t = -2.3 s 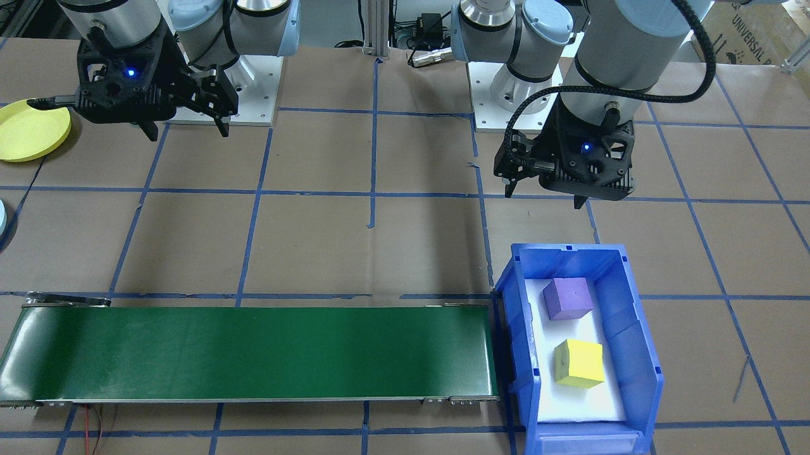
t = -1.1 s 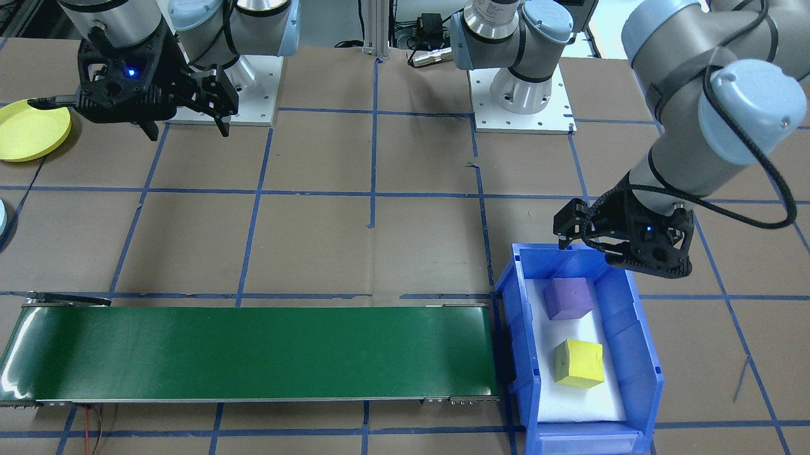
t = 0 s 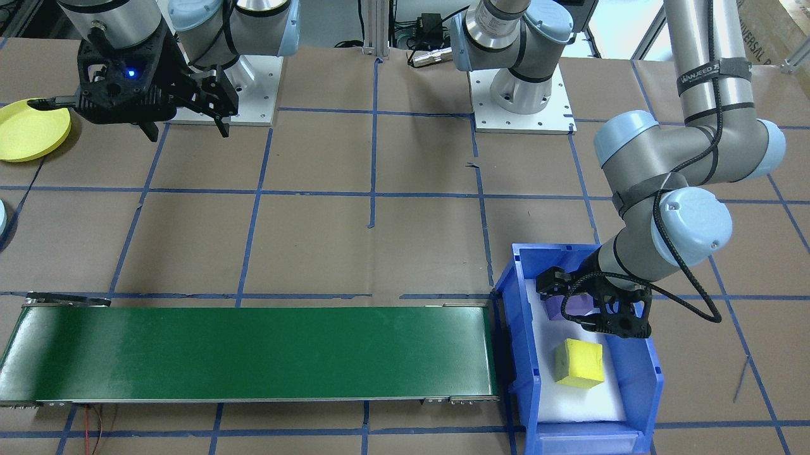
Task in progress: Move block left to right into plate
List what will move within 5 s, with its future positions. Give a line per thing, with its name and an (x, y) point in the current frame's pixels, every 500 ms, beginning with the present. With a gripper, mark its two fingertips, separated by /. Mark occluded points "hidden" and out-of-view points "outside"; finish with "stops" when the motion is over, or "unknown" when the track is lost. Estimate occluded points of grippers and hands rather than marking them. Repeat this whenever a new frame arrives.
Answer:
purple cube: (568, 298) (568, 298) (568, 298) (568, 298) (568, 298) (568, 298) (575, 299) (584, 301) (589, 302) (528, 295) (473, 328)
right gripper: (544, 301)/(597, 318) (547, 299)/(599, 317) (549, 298)/(599, 316) (546, 297)/(598, 315) (544, 296)/(596, 313) (546, 296)/(592, 309) (554, 294)/(598, 304) (565, 292)/(609, 298) (571, 289)/(614, 292) (508, 279)/(557, 281) (455, 314)/(499, 320)

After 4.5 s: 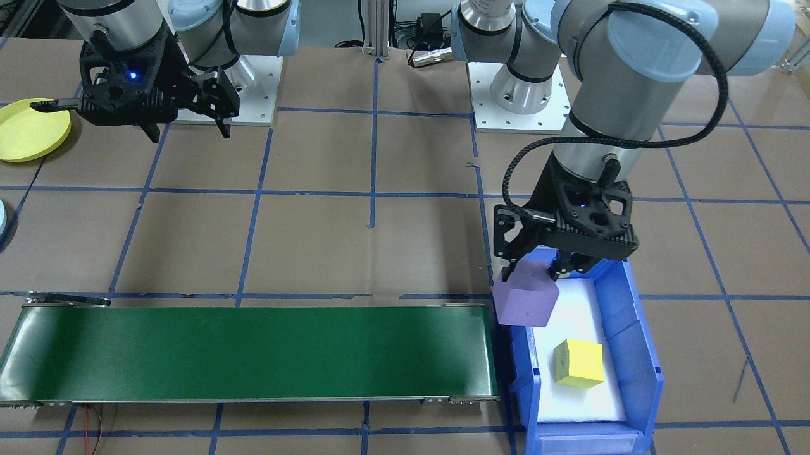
purple cube: (525, 294) (470, 330) (455, 341) (445, 348) (426, 348) (407, 348) (387, 348) (368, 348) (348, 348) (329, 348) (310, 348)
right gripper: (505, 278)/(554, 281) (452, 316)/(496, 322) (438, 325)/(484, 335) (442, 329)/(493, 343) (509, 333)/(568, 345) (563, 341)/(628, 351) (563, 364)/(622, 377) (560, 370)/(614, 384) (554, 359)/(604, 374) (558, 349)/(608, 362) (564, 340)/(615, 351)

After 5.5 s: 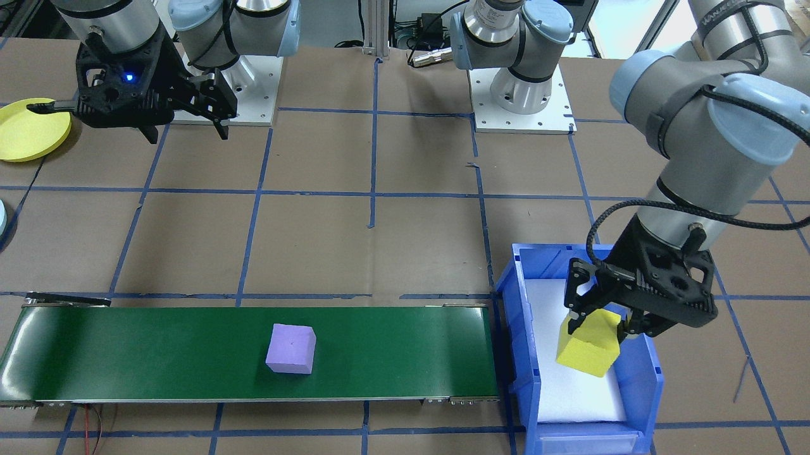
purple cube: (291, 349) (270, 349) (249, 349) (230, 349) (209, 349) (189, 349) (168, 349) (146, 349) (124, 349) (103, 349) (82, 349)
yellow cube: (590, 343) (527, 348) (465, 354) (445, 360) (425, 360) (405, 360) (385, 360) (364, 360) (342, 360) (322, 360) (302, 360)
left gripper: (154, 144)/(225, 139) (116, 164)/(187, 163) (78, 185)/(148, 187) (28, 263)/(97, 266) (25, 294)/(90, 293) (27, 318)/(89, 313) (29, 331)/(88, 326) (31, 337)/(87, 332) (32, 340)/(88, 336) (33, 347)/(89, 343) (34, 357)/(89, 354)
right gripper: (571, 331)/(623, 339) (510, 338)/(556, 346) (451, 344)/(490, 353) (446, 338)/(502, 351) (467, 276)/(529, 289) (491, 207)/(558, 218) (502, 182)/(571, 193) (505, 183)/(573, 193) (506, 183)/(574, 193) (509, 184)/(577, 194) (514, 186)/(582, 195)

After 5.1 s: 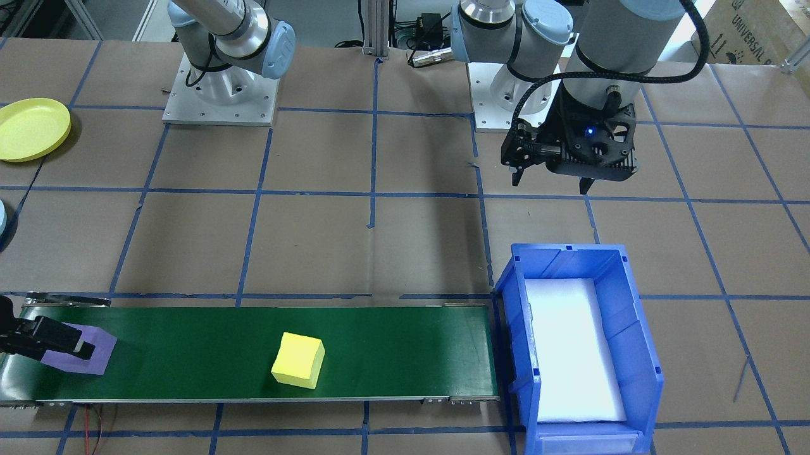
yellow cube: (299, 360) (277, 360) (256, 360) (234, 360) (214, 360) (191, 360) (168, 360) (145, 360) (123, 360) (101, 360) (78, 360)
left gripper: (34, 359)/(89, 356) outside outside outside outside outside outside (0, 322)/(10, 311) (4, 331)/(25, 325) (10, 344)/(47, 348) (15, 356)/(66, 368)

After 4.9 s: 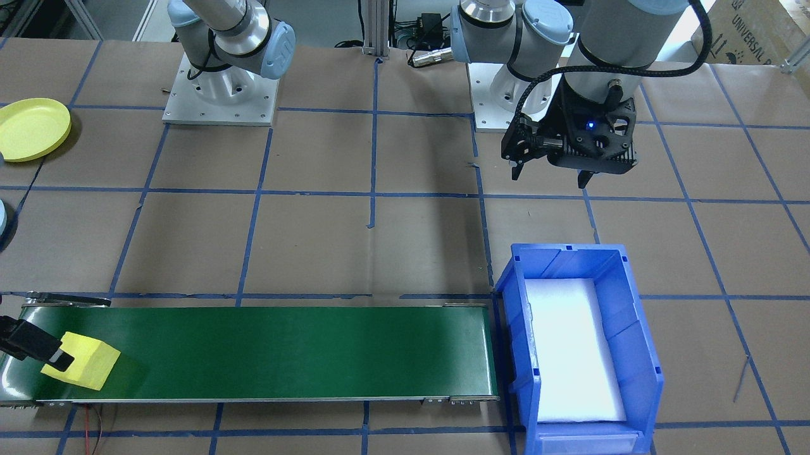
yellow cube: (81, 360) (54, 355) (27, 350) hidden hidden (10, 136) (24, 129) hidden hidden hidden hidden
left gripper: (15, 356)/(67, 368) (11, 350)/(53, 367) (8, 344)/(39, 367) outside outside (0, 138)/(12, 140) (1, 132)/(21, 124) (17, 145)/(52, 141) (34, 157)/(83, 158) (50, 170)/(115, 175) (109, 147)/(178, 152)

